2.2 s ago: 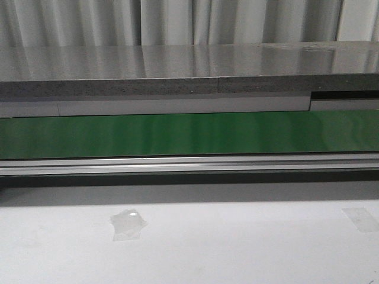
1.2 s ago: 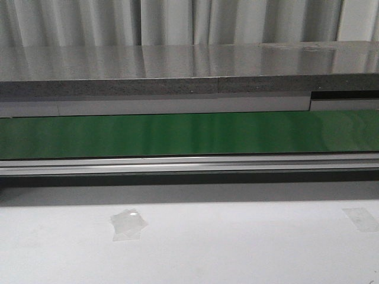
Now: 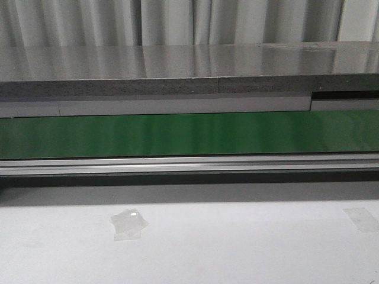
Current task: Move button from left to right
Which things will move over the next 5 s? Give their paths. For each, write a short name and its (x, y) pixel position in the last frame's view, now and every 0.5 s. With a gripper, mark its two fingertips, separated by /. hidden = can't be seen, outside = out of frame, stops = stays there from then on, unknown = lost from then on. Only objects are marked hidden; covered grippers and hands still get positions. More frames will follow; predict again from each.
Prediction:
black push button with orange cap: hidden hidden hidden hidden hidden hidden hidden (7, 128) (27, 129) (51, 129) (75, 128)

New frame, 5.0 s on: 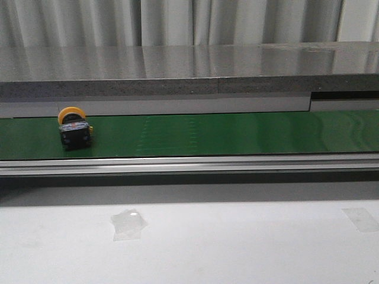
black push button with orange cap: (75, 128) (100, 127) (124, 127) (148, 127) (172, 126) (198, 126) (223, 125) (248, 124) (275, 124) (303, 123) (320, 125)
robot's right gripper: outside outside outside outside outside outside outside outside (342, 72)/(377, 68) (302, 107)/(332, 101) (309, 131)/(330, 124)

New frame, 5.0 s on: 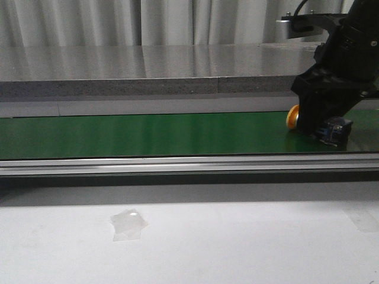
black push button with orange cap: (320, 125) (328, 117) (339, 101) hidden hidden hidden hidden hidden hidden hidden hidden
robot's right gripper: (309, 131)/(330, 124) (316, 130)/(332, 125) (378, 88)/outside outside outside outside outside outside outside outside outside

